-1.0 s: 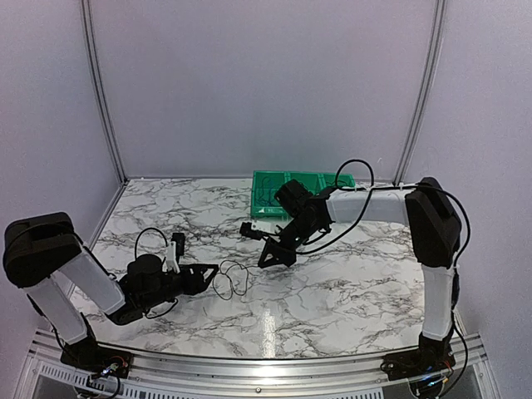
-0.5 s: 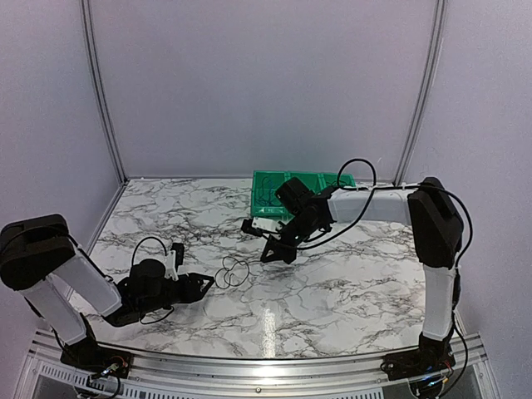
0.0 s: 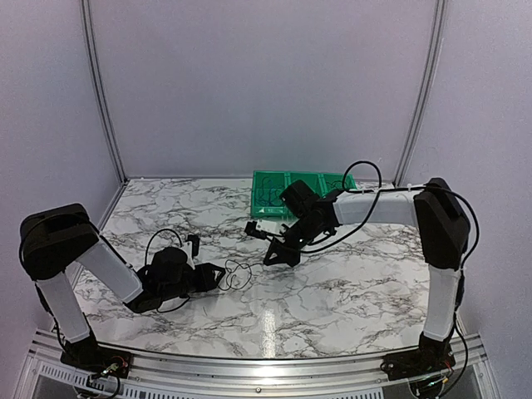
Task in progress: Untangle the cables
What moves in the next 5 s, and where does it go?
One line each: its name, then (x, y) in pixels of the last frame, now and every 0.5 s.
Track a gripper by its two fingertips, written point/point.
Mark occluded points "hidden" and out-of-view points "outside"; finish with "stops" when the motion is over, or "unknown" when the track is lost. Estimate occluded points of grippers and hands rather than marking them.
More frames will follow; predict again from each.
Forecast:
thin black cable: (237, 275) (239, 268) (239, 259) (237, 255) (237, 254) (239, 257) (223, 242) (206, 235) (209, 229) (222, 222) (281, 189)
robot's left gripper: (213, 273)/(224, 271) (228, 268)/(237, 267) (221, 276)/(230, 276) (217, 279)/(229, 285) (226, 269)/(239, 276) (238, 271)/(238, 271) (213, 265)/(213, 265) (146, 218)/(146, 218) (126, 209)/(126, 209) (136, 214)/(137, 214) (237, 171)/(238, 171)
robot's right gripper: (266, 262)/(266, 262) (263, 251)/(263, 251) (264, 244)/(264, 244) (262, 239)/(262, 239) (261, 238)/(261, 238) (262, 237)/(262, 237) (285, 225)/(286, 225) (298, 228)/(299, 228) (311, 228)/(311, 228) (314, 225)/(315, 225) (338, 165)/(339, 165)

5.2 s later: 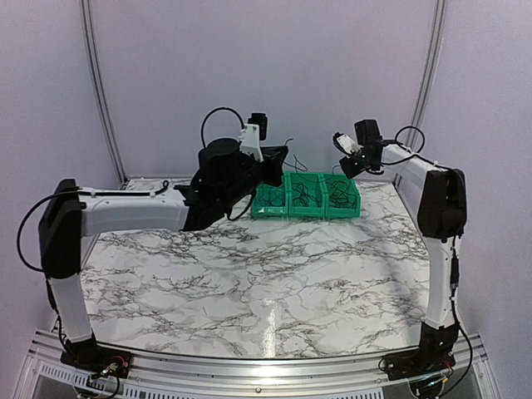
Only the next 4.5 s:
thin black cable: (310, 173) (327, 193) (330, 199) (331, 194) (336, 187) (339, 194) stops
robot's left gripper: (285, 150)/(286, 150) (317, 168)/(317, 168) (318, 167)/(318, 167) (319, 165)/(319, 165) (282, 184)/(292, 185) (273, 207)/(283, 208) (261, 218)/(271, 220) (251, 218)/(261, 219) (237, 222)/(249, 223) (185, 194)/(219, 194)
robot's right gripper: (346, 169)/(347, 168) (349, 177)/(361, 172) (344, 189)/(352, 175) (328, 189)/(328, 188) (347, 147)/(347, 146) (341, 176)/(341, 176) (341, 194)/(341, 194) (344, 192)/(351, 187) (351, 178)/(363, 171) (378, 171)/(405, 162)

